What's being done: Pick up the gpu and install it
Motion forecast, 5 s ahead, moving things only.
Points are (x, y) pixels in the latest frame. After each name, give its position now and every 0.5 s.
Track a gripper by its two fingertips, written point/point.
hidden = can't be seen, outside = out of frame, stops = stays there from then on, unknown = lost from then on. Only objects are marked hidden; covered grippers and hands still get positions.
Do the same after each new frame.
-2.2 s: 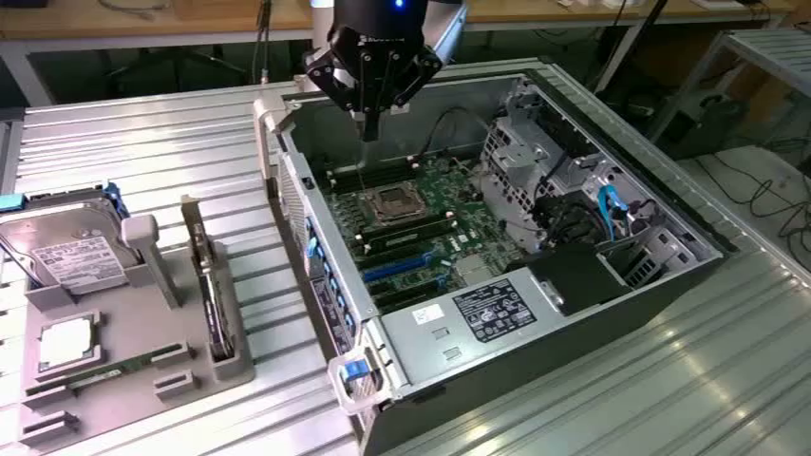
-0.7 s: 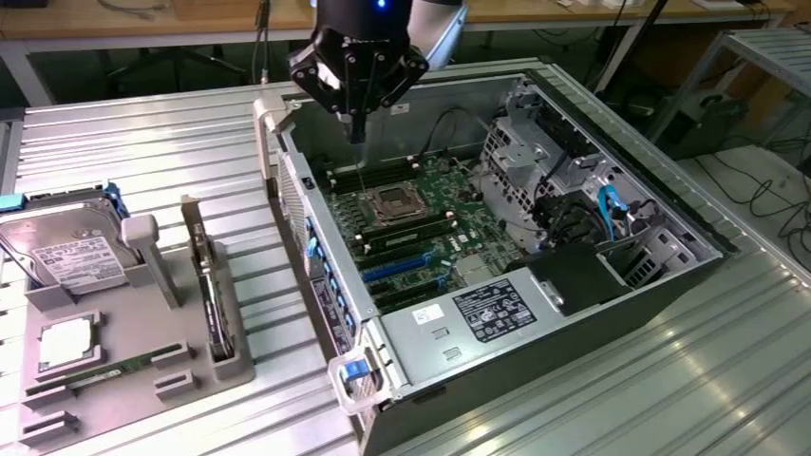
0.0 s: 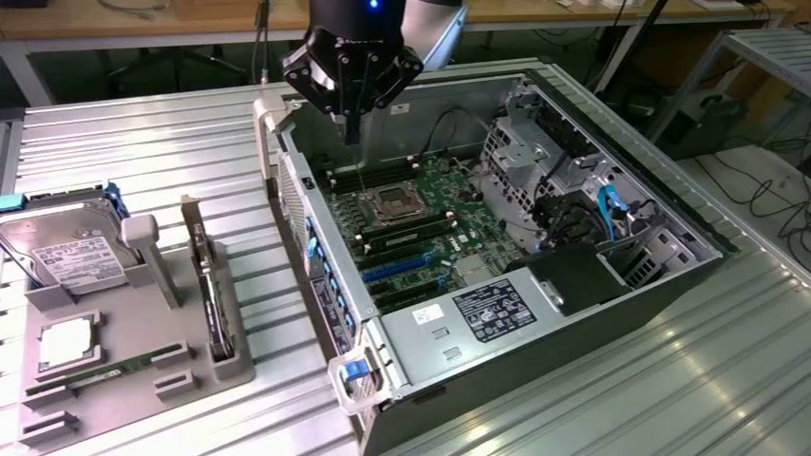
gripper: (351, 138)/(351, 138) (348, 139)/(348, 139) (345, 139)/(344, 139) (342, 140)/(341, 140) (338, 141)/(337, 141) (335, 141)/(334, 142) (332, 142)/(331, 142) (328, 143)/(327, 143) (324, 144)/(323, 144) (318, 145)/(318, 145) (313, 146)/(312, 146)

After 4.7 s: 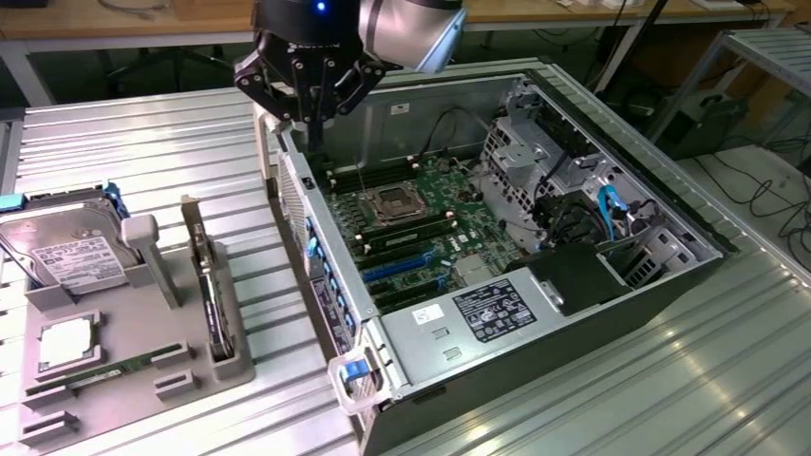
gripper: (316, 146)/(315, 146) (311, 147)/(310, 147) (304, 149)/(304, 149) (299, 150)/(299, 150) (295, 151)/(294, 151) (291, 153)/(290, 153) (287, 154)/(286, 154) (283, 156)/(282, 156) (278, 157)/(278, 158) (274, 160)/(273, 160) (270, 164)/(269, 164)

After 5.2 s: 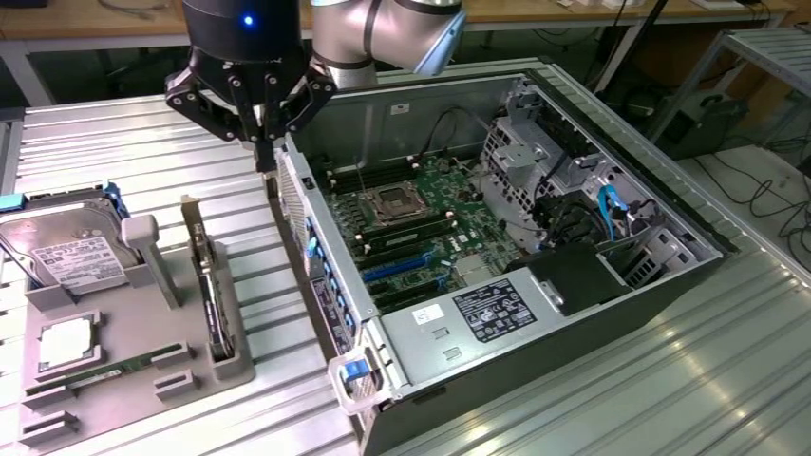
gripper: (267, 166)/(267, 166) (254, 171)/(253, 171) (241, 176)/(241, 176) (229, 181)/(228, 181) (217, 184)/(217, 184) (203, 189)/(202, 189) (187, 194)/(186, 194) (172, 199)/(171, 199) stops

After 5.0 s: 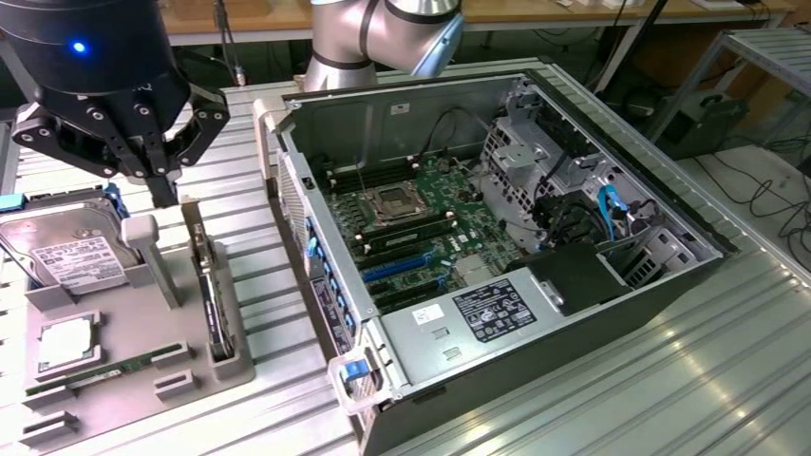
gripper: (169, 199)/(168, 200) (182, 197)/(155, 202) (193, 194)/(142, 203) (201, 194)/(134, 206) (206, 202)/(133, 217) (208, 210)/(137, 225) (211, 217)/(141, 232) (214, 229)/(145, 245) (216, 236)/(148, 251) (218, 242)/(151, 257) (219, 247)/(154, 263)

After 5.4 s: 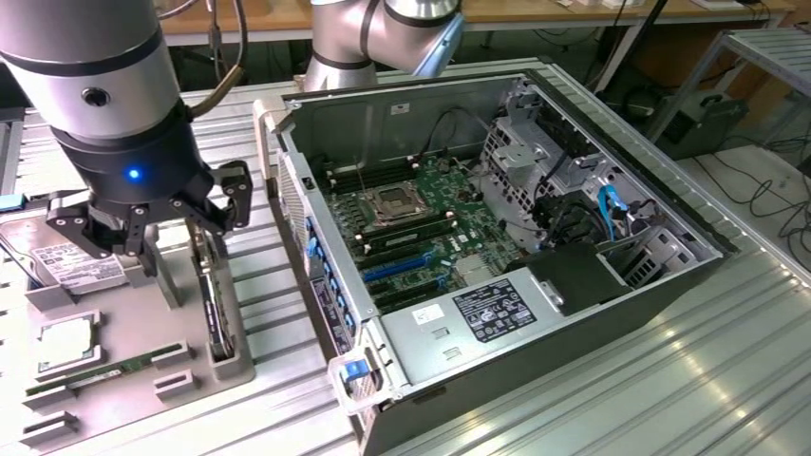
gripper: (221, 252)/(157, 268) (222, 257)/(160, 274) (224, 264)/(163, 281) (225, 269)/(166, 286) (227, 273)/(168, 290) (227, 273)/(170, 290) (228, 277)/(172, 294) (230, 282)/(175, 299) (231, 287)/(177, 303) (237, 290)/(184, 306) (235, 294)/(190, 308)

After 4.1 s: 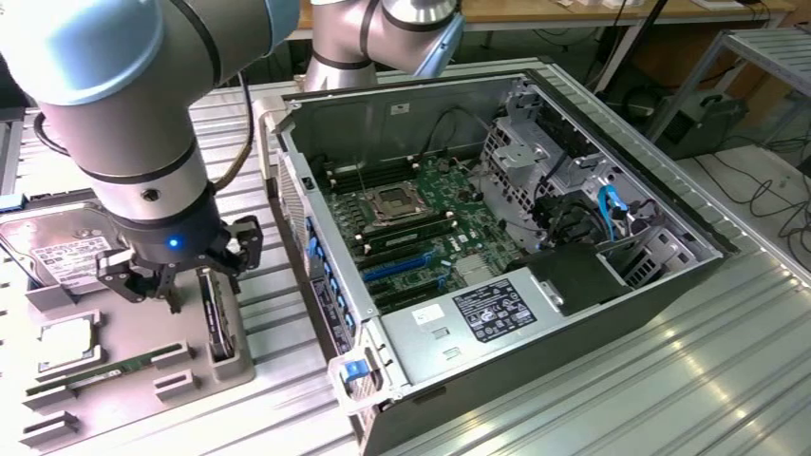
gripper: (232, 287)/(178, 304) (238, 290)/(185, 307) (235, 294)/(190, 308) (233, 298)/(194, 310) (230, 301)/(199, 310) (231, 304)/(200, 314) (229, 305)/(202, 314) stops

